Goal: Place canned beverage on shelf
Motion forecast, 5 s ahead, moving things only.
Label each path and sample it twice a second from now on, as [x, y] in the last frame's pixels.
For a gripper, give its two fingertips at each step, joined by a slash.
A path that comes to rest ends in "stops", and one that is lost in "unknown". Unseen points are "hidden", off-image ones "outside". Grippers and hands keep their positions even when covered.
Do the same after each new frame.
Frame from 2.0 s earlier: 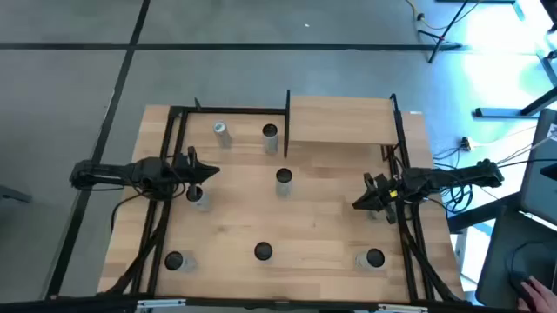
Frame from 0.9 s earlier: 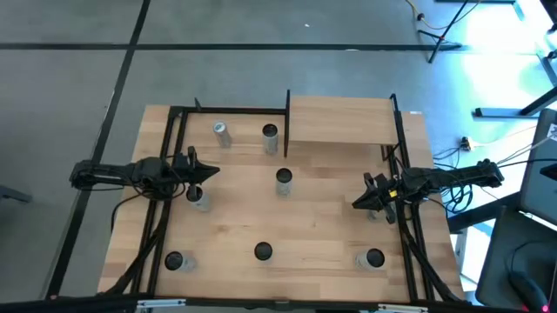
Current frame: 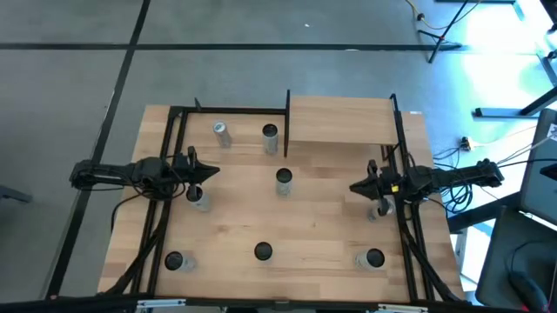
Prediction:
robot's left gripper: [220, 170]/[220, 170] [220, 169]/[220, 169] [211, 155]/[211, 155] [226, 152]/[226, 152] [253, 144]/[256, 156] [267, 163]/[270, 177] [271, 178]/[273, 191] [272, 171]/[276, 183] [276, 175]/[279, 187] [276, 168]/[281, 181] [271, 160]/[277, 172]
robot's right gripper: [350, 187]/[350, 186] [345, 183]/[345, 181] [344, 170]/[344, 168] [325, 160]/[326, 159] [313, 166]/[314, 162] [305, 178]/[308, 165] [289, 172]/[293, 160] [286, 171]/[290, 159] [286, 171]/[290, 160] [290, 173]/[294, 161] [291, 187]/[293, 175]

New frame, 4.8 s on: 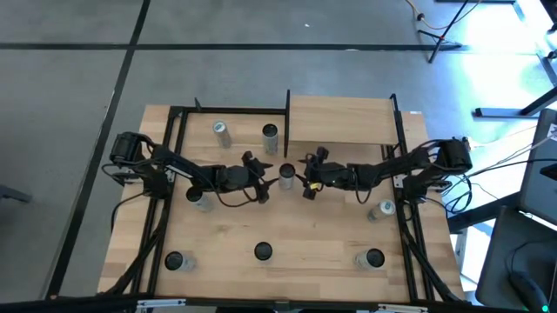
white can with black top: [286, 177] [284, 179] [284, 179] [277, 167] [276, 168] [275, 168] [274, 170] [274, 172] [274, 173] [273, 176] [272, 178]
robot's left gripper: [273, 164]/[278, 176] [269, 166]/[274, 179] [277, 181]/[279, 194] [269, 162]/[276, 174] [265, 166]/[270, 179] [263, 164]/[269, 176] [263, 166]/[268, 178] [263, 165]/[268, 178] [265, 166]/[270, 178] [264, 169]/[269, 182] [265, 175]/[268, 188]
robot's right gripper: [292, 178]/[296, 166] [297, 185]/[299, 172] [287, 169]/[291, 158] [285, 178]/[288, 166] [290, 166]/[295, 154] [281, 162]/[286, 150] [278, 174]/[283, 162] [279, 173]/[284, 161] [281, 172]/[286, 160] [280, 175]/[284, 163] [277, 176]/[281, 164]

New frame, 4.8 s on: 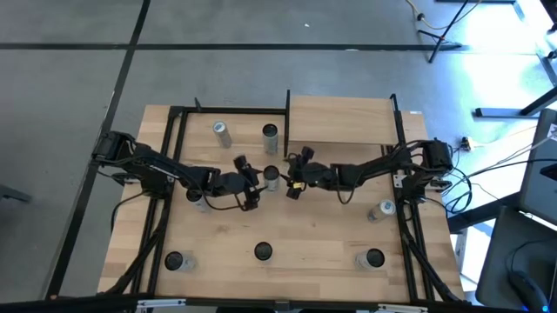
white can with black top: [272, 178] [272, 179] [272, 179] [272, 180] [271, 181] [272, 177] [295, 168] [337, 134] [375, 101] [384, 99] [385, 101]
robot's right gripper: [278, 175]/[282, 163] [280, 173]/[284, 161] [279, 180]/[281, 166] [272, 186]/[274, 165] [268, 189]/[269, 169] [268, 179]/[270, 168] [290, 172]/[294, 159] [347, 118]/[359, 111] [374, 92]/[387, 90] [383, 92]/[396, 91] [381, 92]/[401, 89]

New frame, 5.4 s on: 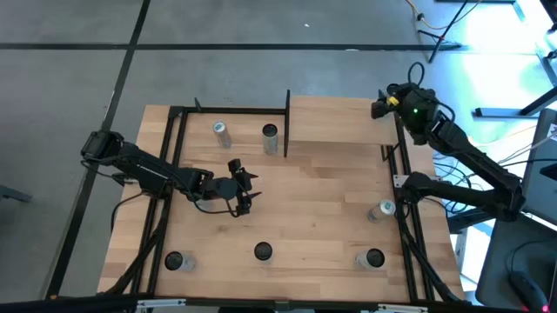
robot's left gripper: [259, 177]/[261, 191] [259, 178]/[262, 192] [262, 195]/[262, 210] [262, 210]/[259, 226] [259, 217]/[256, 232] stops
robot's right gripper: [379, 91]/[400, 86] [347, 151]/[356, 135] [353, 206]/[358, 186] [367, 233]/[377, 217] [369, 261]/[381, 246] [366, 264]/[380, 249] [367, 263]/[377, 251] [347, 245]/[352, 233] [332, 216]/[336, 204] [330, 215]/[336, 198] [331, 216]/[338, 197]

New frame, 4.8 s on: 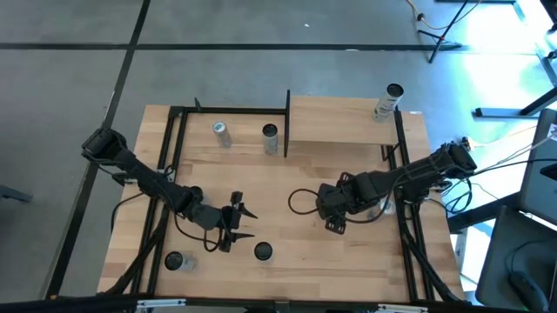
white can with black top: hidden [332, 208] [332, 208] [332, 208] [332, 208] [331, 204] [344, 186] [358, 168] [375, 150] [392, 140] [398, 136]
robot's right gripper: [330, 216]/[336, 198] [334, 216]/[342, 196] [344, 228]/[354, 210] [335, 224]/[343, 207] [326, 217]/[336, 200] [324, 210]/[335, 195] [322, 202]/[330, 191] [336, 185]/[345, 175] [369, 149]/[379, 140] [387, 139]/[396, 130] [393, 133]/[402, 124]

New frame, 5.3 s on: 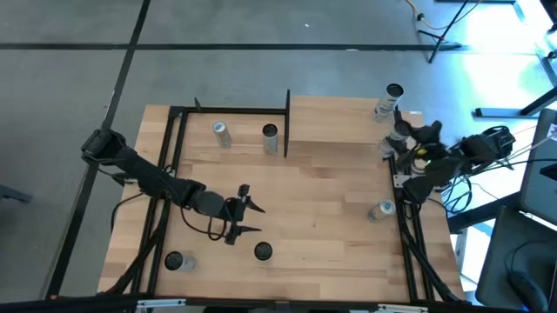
white can with black top: [396, 137] [381, 147] [380, 138] [380, 128] [381, 123] [384, 120] [386, 119] [389, 120] [390, 120] [390, 120] hidden
robot's left gripper: [266, 213]/[262, 229] [266, 213]/[262, 229] [266, 211]/[262, 227] [266, 211]/[262, 227] [266, 211]/[262, 227] [266, 211]/[262, 227] [265, 211]/[262, 227] [265, 211]/[262, 227] [266, 210]/[262, 226] stops
robot's right gripper: [386, 138]/[395, 129] [373, 146]/[381, 136] [364, 133]/[374, 124] [374, 124]/[383, 115] [375, 121]/[384, 112] [375, 119]/[385, 109] [379, 118]/[395, 105] [384, 112]/[401, 100] [376, 119]/[387, 104] [356, 115]/[364, 98] [328, 154]/[331, 133]

